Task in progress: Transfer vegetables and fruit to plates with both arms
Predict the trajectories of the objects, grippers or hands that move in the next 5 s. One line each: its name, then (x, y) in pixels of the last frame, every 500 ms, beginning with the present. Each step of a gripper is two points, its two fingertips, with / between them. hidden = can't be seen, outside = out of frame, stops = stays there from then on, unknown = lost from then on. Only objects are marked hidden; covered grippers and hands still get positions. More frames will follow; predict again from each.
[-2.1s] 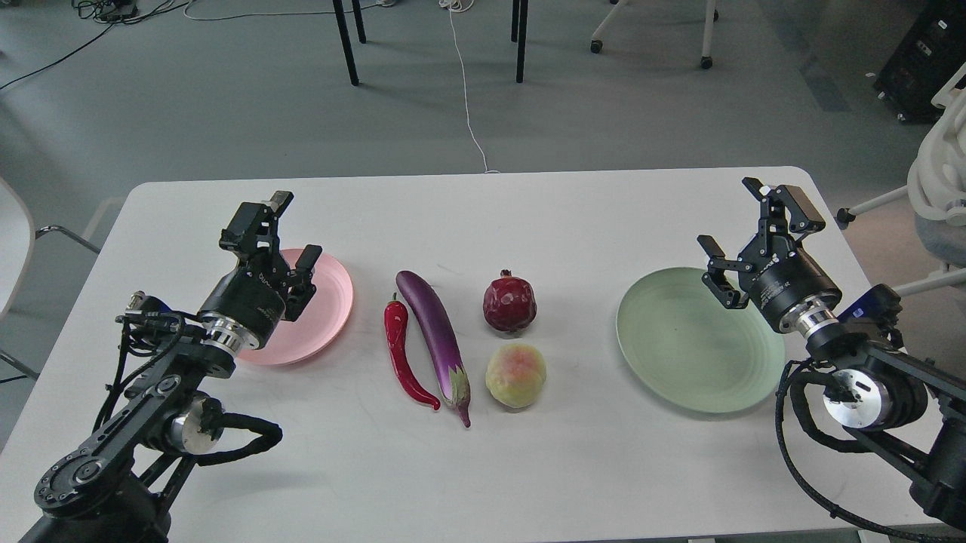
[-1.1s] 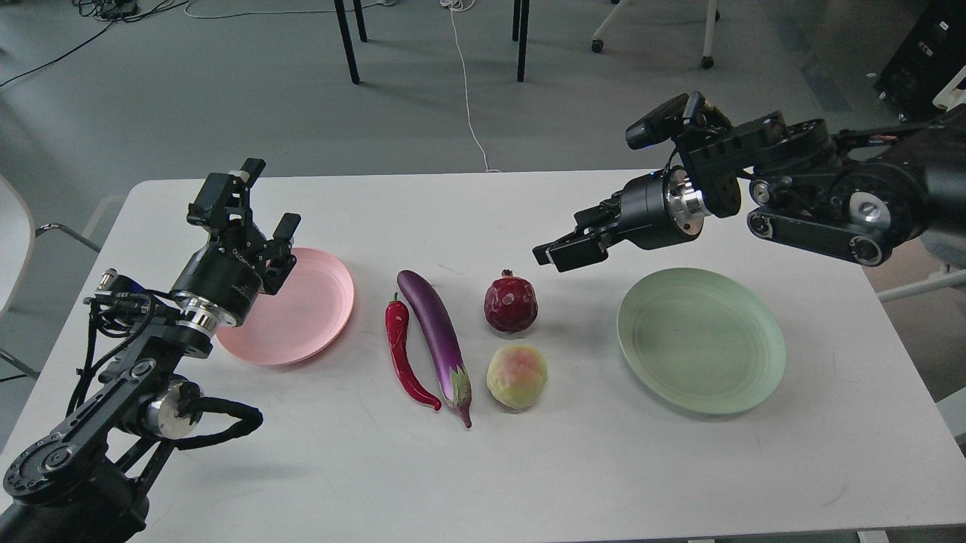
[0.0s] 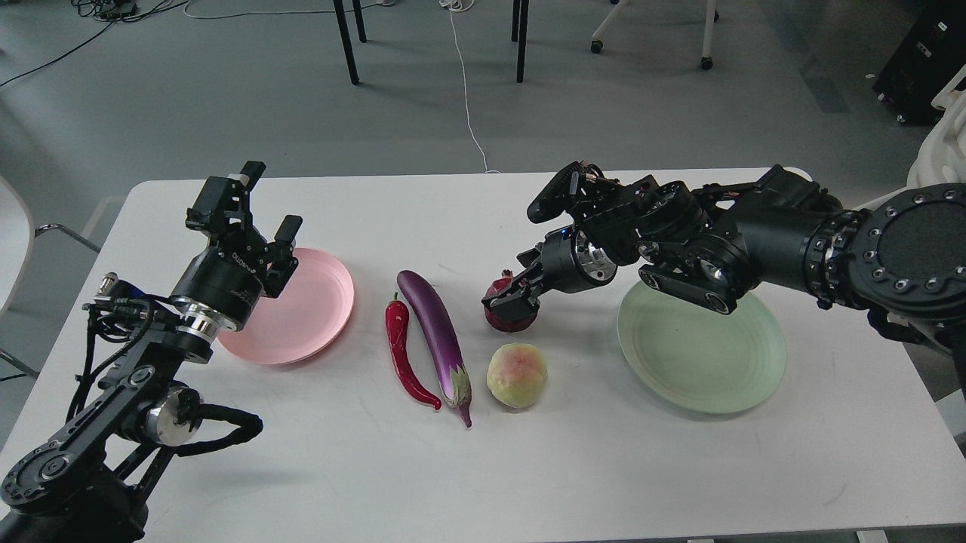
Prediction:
dark red pomegranate: (510, 305) (511, 302) (511, 299) (524, 287) (685, 248) (709, 281) (732, 305) (751, 315) (759, 333) (754, 325) (752, 321)
robot's right gripper: (489, 306)/(522, 266) (502, 308)/(535, 268) (507, 305)/(527, 281) (488, 284)/(500, 269) (695, 256)/(706, 239) (725, 306)/(747, 277) (701, 293)/(733, 250) (522, 309)/(552, 265) (503, 379)/(524, 326) (498, 398)/(516, 344) (500, 394)/(512, 360)

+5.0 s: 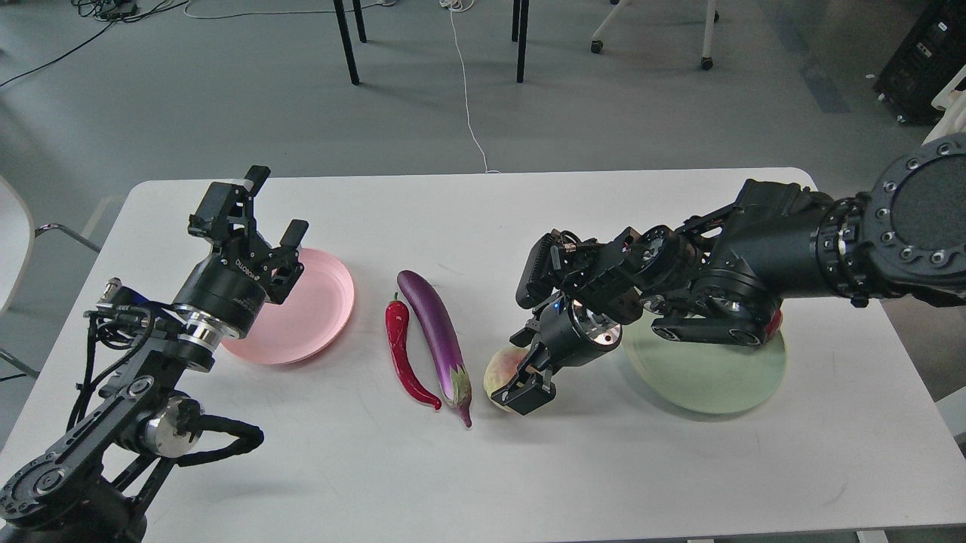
yellow-pink peach: (513, 379) (531, 338) (668, 297) (687, 322) (648, 317) stops
robot's left gripper: (268, 171)/(308, 221) (267, 169)/(307, 219) (270, 170)/(310, 220) (270, 169)/(310, 219) (259, 156)/(293, 208) (434, 228)/(405, 243) (430, 302)/(376, 288) (431, 323)/(375, 314) (432, 341)/(376, 332) (425, 347)/(372, 340) (407, 354)/(392, 352)
robot's right gripper: (499, 397)/(514, 354) (515, 351)/(523, 330) (656, 301)/(665, 279) (677, 340)/(701, 291) (648, 274)/(684, 238) (708, 101)/(689, 162) (820, 120)/(768, 178) (818, 120)/(766, 178) (817, 123)/(766, 180) stops

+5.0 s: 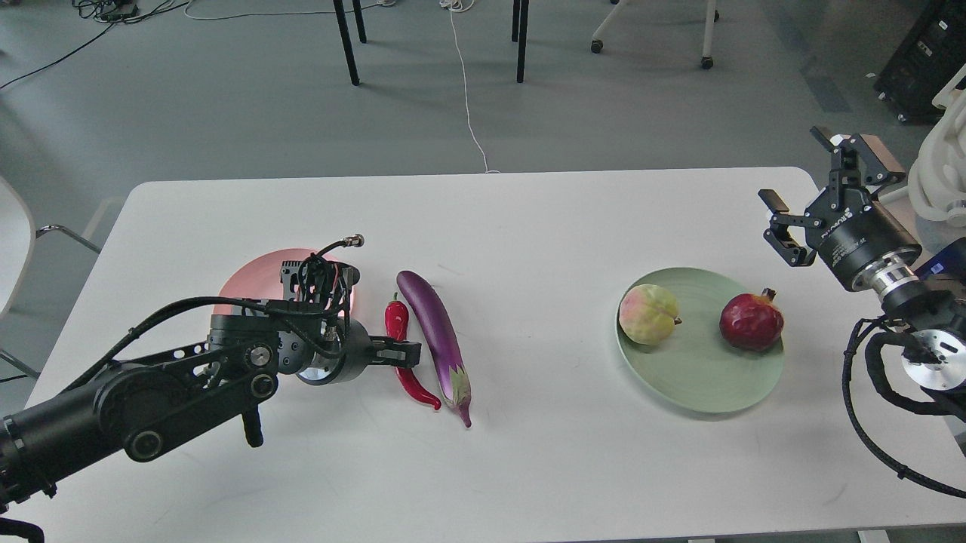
red chili pepper: (401, 354) (382, 348) (343, 274) (282, 271) (269, 302) (264, 310) stops
purple eggplant: (439, 342) (432, 341) (435, 341) (435, 341) (435, 341) (435, 341) (435, 341) (435, 341) (433, 339) (390, 322) (314, 295)
robot's left gripper: (409, 354)/(392, 352) (392, 344)/(380, 343) (347, 266)/(334, 267) (271, 274)/(253, 273) (268, 295)/(214, 293) (384, 276)/(331, 270) (442, 324)/(390, 308) (466, 334)/(415, 317) (448, 346)/(428, 339) (416, 313)/(405, 310) (324, 291)/(310, 295)
robot's right gripper: (815, 129)/(765, 186) (814, 133)/(764, 190) (814, 134)/(764, 191) (814, 137)/(764, 194) (814, 141)/(764, 198) (813, 144)/(764, 200) (814, 144)/(765, 201) (815, 146)/(766, 203) (817, 149)/(768, 205) (815, 150)/(767, 206) (808, 152)/(761, 208)

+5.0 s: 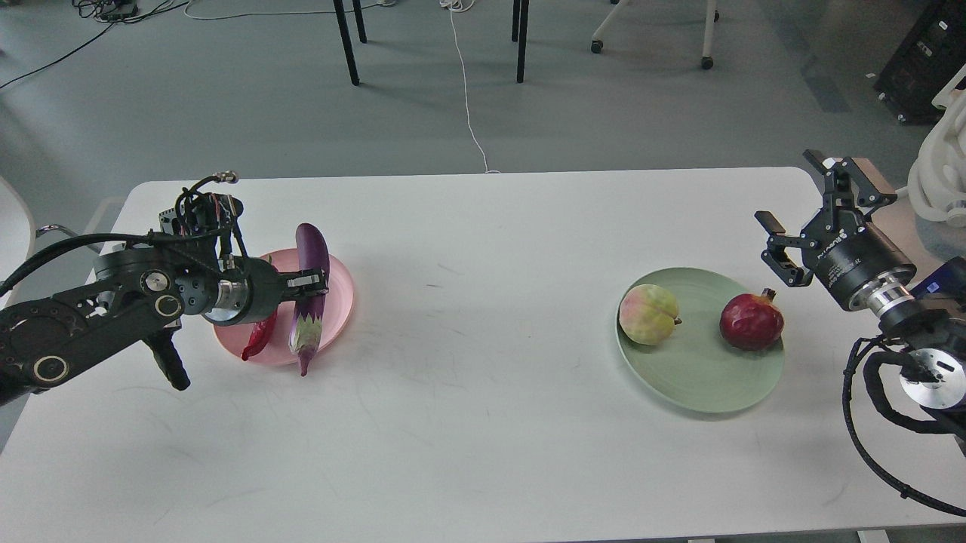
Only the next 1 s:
robot's left gripper: (324, 292)/(309, 295) (328, 283)/(274, 299) (360, 178)/(324, 213)
robot's right gripper: (808, 152)/(761, 208) (809, 152)/(762, 208) (811, 127)/(762, 185)

